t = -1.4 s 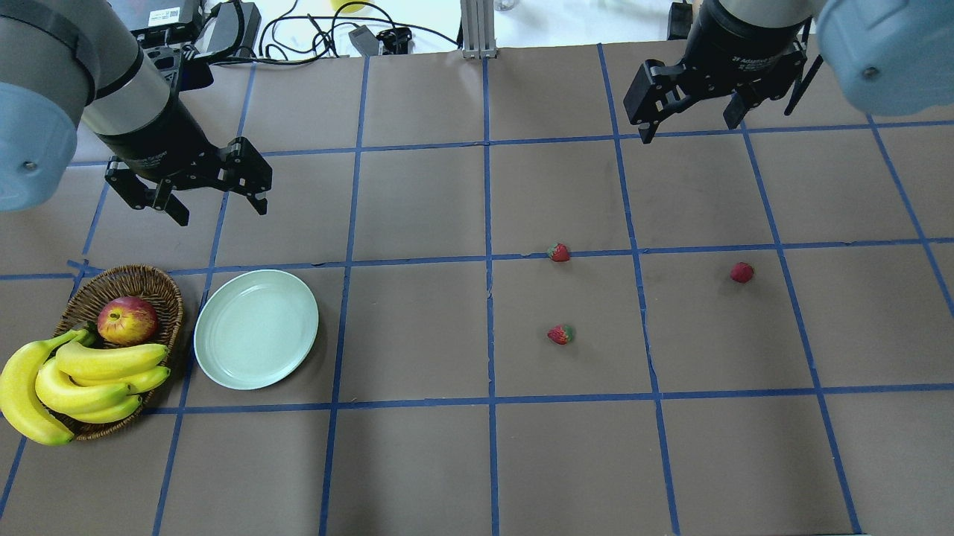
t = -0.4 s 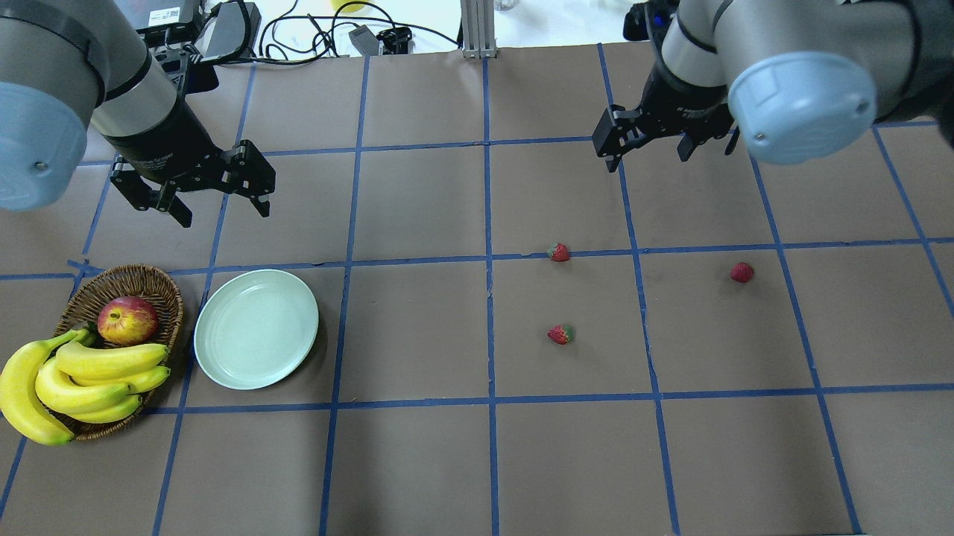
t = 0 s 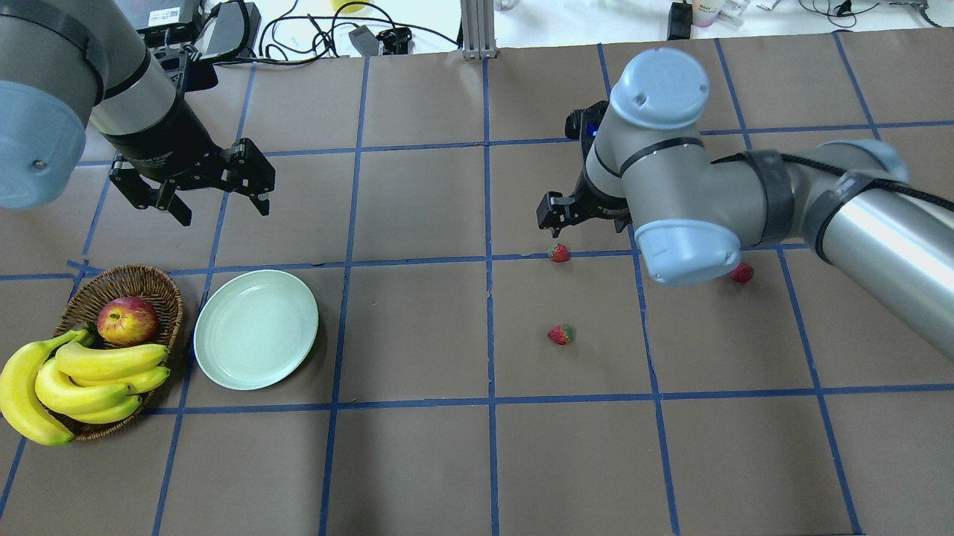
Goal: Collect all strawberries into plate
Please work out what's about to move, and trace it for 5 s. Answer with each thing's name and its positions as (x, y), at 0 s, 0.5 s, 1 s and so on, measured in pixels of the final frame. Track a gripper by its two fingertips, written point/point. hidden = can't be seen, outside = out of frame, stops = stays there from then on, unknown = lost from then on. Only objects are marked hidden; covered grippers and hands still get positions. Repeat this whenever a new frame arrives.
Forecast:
red strawberry: (560, 335) (560, 335) (560, 335) (555, 332) (548, 328) (530, 325) (464, 331) (443, 341) hidden (441, 323) (441, 323)
robot's left gripper: (193, 220)/(264, 210) (192, 217)/(264, 207) (192, 218)/(265, 209) (181, 216)/(256, 209) (209, 224)/(284, 222) (207, 222)/(284, 221) (204, 217)/(281, 216) (205, 216)/(281, 212) (196, 217)/(272, 212) stops
robot's right gripper: (557, 227)/(616, 223) (531, 278)/(585, 272) (536, 322)/(590, 316) (538, 330)/(592, 324) (545, 337)/(579, 334) (520, 322)/(542, 323) (445, 332)/(468, 335) (434, 340)/(458, 343) (426, 327)/(482, 331) (490, 268)/(545, 272) (536, 244)/(588, 251)

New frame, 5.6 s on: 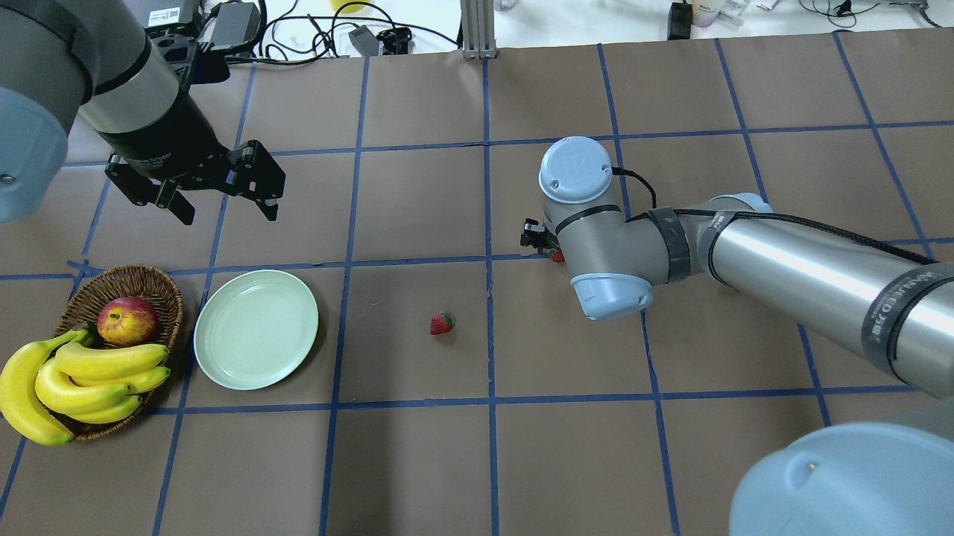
red strawberry: (559, 253) hidden hidden hidden hidden hidden (483, 323) stops
robot's right gripper: (544, 247)/(594, 254) (543, 256)/(581, 262) (546, 258)/(568, 261) (524, 259)/(547, 260) (467, 302)/(488, 306) (460, 328)/(481, 335) (449, 288)/(503, 301) (548, 226)/(606, 228) (669, 229)/(725, 230) (718, 239)/(774, 244) (724, 264)/(775, 271)

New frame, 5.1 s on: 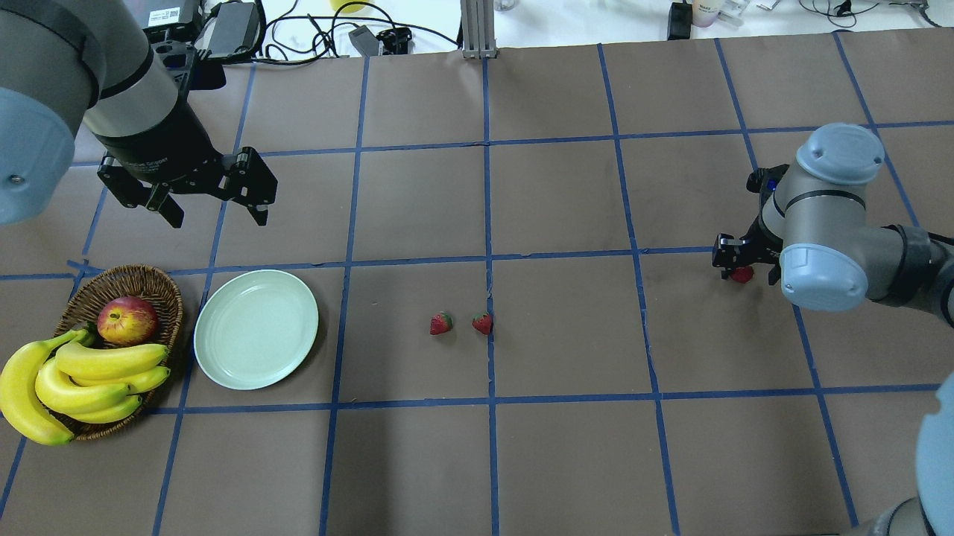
dark red strawberry: (741, 272) (709, 261) (677, 249) (659, 243) hidden hidden hidden (422, 322) stops
robot's left gripper: (184, 222)/(262, 220) (185, 224)/(263, 221) (188, 226)/(265, 223) (188, 229)/(265, 226) (184, 230)/(261, 227) (177, 234)/(254, 229) (175, 236)/(251, 231) (176, 236)/(252, 230) (183, 236)/(258, 230) (261, 247)/(326, 244) (328, 271)/(387, 272)
robot's right gripper: (725, 271)/(772, 277) (736, 276)/(757, 278) (712, 263)/(731, 264) (593, 234)/(612, 231) (471, 265)/(491, 264) (404, 299)/(424, 299) (405, 317)/(429, 316) (397, 283)/(455, 279) (524, 221)/(590, 216) (608, 163)/(692, 152) (643, 141)/(729, 137)

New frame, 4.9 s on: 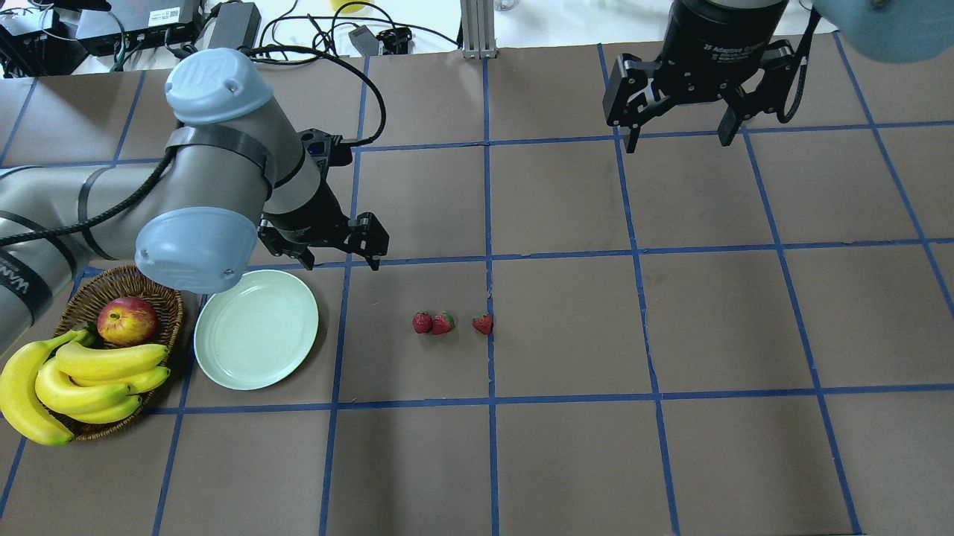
dark red strawberry: (422, 322) (422, 322) (422, 322) (422, 322) hidden hidden hidden hidden hidden hidden (238, 299)
robot's left gripper: (312, 264)/(373, 263) (360, 290)/(415, 292) (384, 315)/(433, 319) (393, 324)/(438, 329) (398, 329)/(435, 335) (412, 331)/(426, 333) (401, 306)/(413, 308) (306, 273)/(318, 273) (230, 302)/(242, 301) (226, 327)/(239, 325) (198, 298)/(253, 290)
robot's right gripper: (631, 147)/(718, 140) (660, 139)/(747, 133) (657, 153)/(739, 144) (657, 136)/(740, 125) (657, 135)/(739, 125) (656, 137)/(738, 127) (655, 137)/(737, 128) (654, 137)/(737, 128) stops

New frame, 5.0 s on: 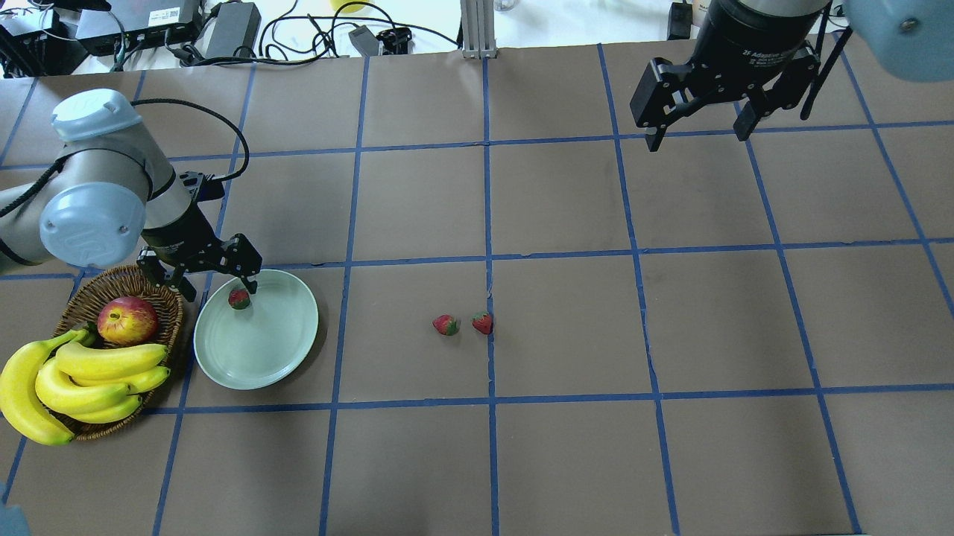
red strawberry: (446, 325) (446, 325) (446, 325) (446, 325) (446, 325) (445, 323) (440, 316) (371, 276) (279, 287) (242, 318) (227, 344)
robot's left gripper: (198, 298)/(253, 290) (266, 264)/(323, 257) (353, 278)/(408, 263) (397, 316)/(446, 288) (408, 341)/(453, 311) (430, 338)/(455, 320) (434, 322)/(449, 312) (369, 282)/(384, 272) (258, 293)/(277, 287) (234, 325)/(253, 320) (218, 322)/(267, 307)

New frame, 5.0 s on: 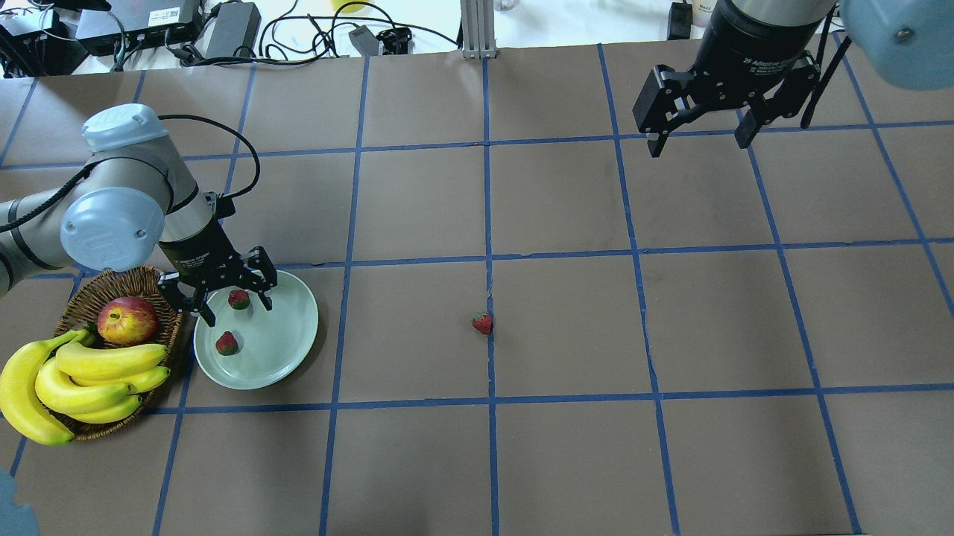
red strawberry: (227, 344) (241, 339) (247, 338) stops
red strawberry: (483, 323) (483, 323) (483, 323) (483, 323) (483, 323) (483, 323) (466, 311) (445, 296) (400, 294) (335, 301) (270, 308)
robot's left gripper: (218, 322)/(267, 307) (259, 278)/(315, 260) (373, 288)/(427, 267) (453, 321)/(501, 295) (469, 336)/(510, 313) (473, 335)/(504, 319) (478, 334)/(498, 323) (466, 317)/(480, 309) (371, 282)/(386, 275) (279, 298)/(295, 293) (263, 319)/(280, 314)

